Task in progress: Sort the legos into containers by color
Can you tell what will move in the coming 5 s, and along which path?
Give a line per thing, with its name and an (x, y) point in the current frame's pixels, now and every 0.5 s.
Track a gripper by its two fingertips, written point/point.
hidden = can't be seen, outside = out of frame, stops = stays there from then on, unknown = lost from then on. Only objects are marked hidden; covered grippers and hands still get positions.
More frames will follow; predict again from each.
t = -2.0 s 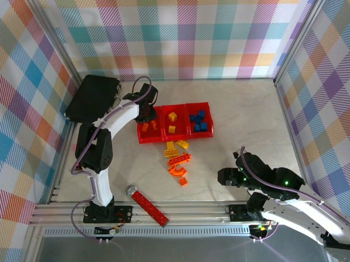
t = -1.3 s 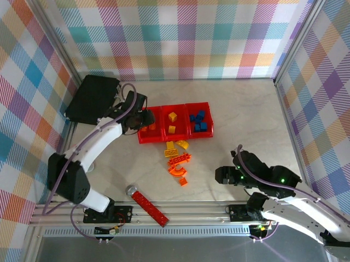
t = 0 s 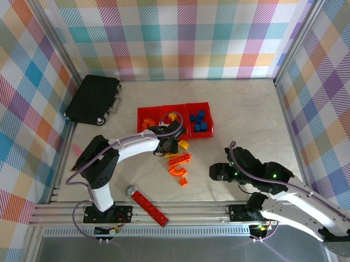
robot's left gripper: (161, 147)/(173, 148) (164, 145)/(174, 146) (166, 145)/(174, 145) (166, 145)/(172, 145) (165, 146)/(170, 145) (163, 135)/(169, 135) (171, 121)/(177, 121) (172, 122)/(177, 122) (171, 122)/(180, 122) (164, 120)/(176, 119) (157, 139)/(171, 139)

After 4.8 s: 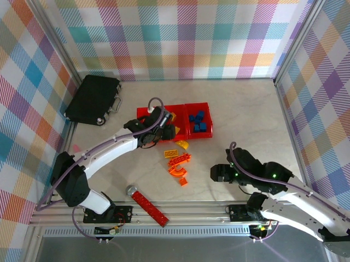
robot's left gripper: (158, 132)/(171, 131) (155, 147)/(174, 145) (156, 152)/(175, 151) (161, 153)/(178, 152) (162, 154)/(179, 152) (164, 154)/(179, 153) (165, 154)/(179, 153) (166, 154)/(178, 153) (165, 153)/(176, 151) (165, 134)/(178, 134) (164, 119)/(176, 119)

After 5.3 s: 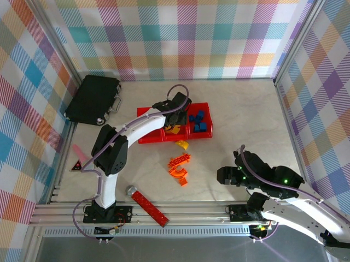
robot's left gripper: (167, 118)/(181, 118) (162, 113)/(180, 113) (134, 122)/(156, 121) (116, 150)/(137, 146) (118, 156)/(138, 153) (158, 159)/(175, 167) (176, 154)/(186, 166) (176, 155)/(183, 166) (177, 153)/(184, 165) (178, 156)/(184, 166) (179, 158)/(183, 165)
robot's right gripper: (219, 175)/(233, 175) (218, 173)/(233, 173) (203, 169)/(219, 168) (183, 157)/(201, 157) (186, 149)/(204, 156) (215, 147)/(233, 154) (226, 156)/(245, 162) (226, 157)/(245, 163) stops

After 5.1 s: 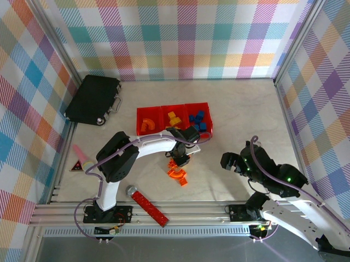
long orange lego piece: (179, 160) (173, 152) (160, 135) (146, 124) (149, 124) (152, 124) stops
robot's left gripper: (179, 159)/(182, 163) (177, 150)/(180, 154) (152, 123)/(157, 126) (146, 116)/(151, 116) (147, 118)/(154, 118) (145, 113)/(156, 114) (121, 106)/(143, 110) (116, 136)/(135, 133) (132, 172)/(150, 164) (157, 180)/(172, 166) (172, 186)/(185, 170)
robot's right gripper: (225, 158)/(245, 164) (223, 159)/(243, 165) (219, 157)/(239, 162) (221, 158)/(241, 163) (223, 161)/(243, 165) (222, 161)/(242, 165) (215, 158)/(236, 161) (214, 160)/(234, 163) (204, 160)/(223, 163) (212, 162)/(230, 165) (215, 164)/(233, 167)

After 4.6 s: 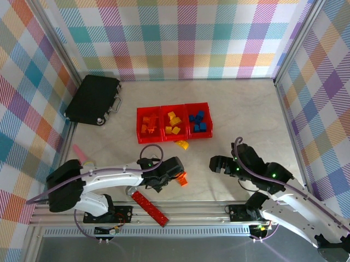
curved orange lego piece: (177, 175) hidden hidden (179, 169) (179, 169) (179, 169) (181, 169) stops
robot's left gripper: (162, 182)/(176, 167) (172, 185)/(185, 170) (171, 181)/(184, 167) (170, 164)/(183, 152) (165, 150)/(183, 142) (164, 166)/(180, 157) (171, 169)/(186, 159) (177, 164)/(192, 158) (169, 162)/(187, 161) (173, 164)/(187, 164) (174, 165)/(187, 165)
robot's right gripper: (212, 163)/(231, 166) (215, 164)/(233, 167) (217, 165)/(235, 168) (219, 166)/(238, 170) (220, 167)/(239, 170) (217, 166)/(236, 169) (219, 167)/(238, 171) stops

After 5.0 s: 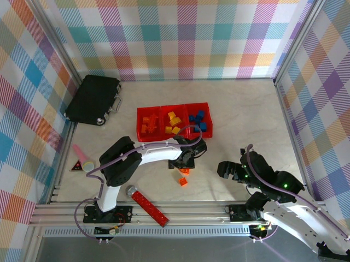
curved orange lego piece: (183, 169) (183, 168) (180, 161) hidden (149, 117) (148, 120) (146, 123) stops
robot's left gripper: (174, 165)/(187, 165) (175, 164)/(184, 163) (174, 160)/(179, 160) (157, 131)/(163, 131) (135, 114)/(142, 112) (139, 116)/(147, 115) (137, 115)/(149, 112) (128, 141)/(144, 138) (112, 153)/(131, 147) (137, 173)/(153, 167) (165, 177)/(181, 170)
robot's right gripper: (220, 167)/(239, 171) (220, 168)/(239, 171) (219, 168)/(238, 171) (217, 167)/(236, 170) (217, 166)/(236, 169) (219, 168)/(239, 171) (217, 167)/(237, 170) (202, 166)/(221, 168) (182, 181)/(200, 177) (199, 158)/(220, 158) (211, 165)/(232, 166)

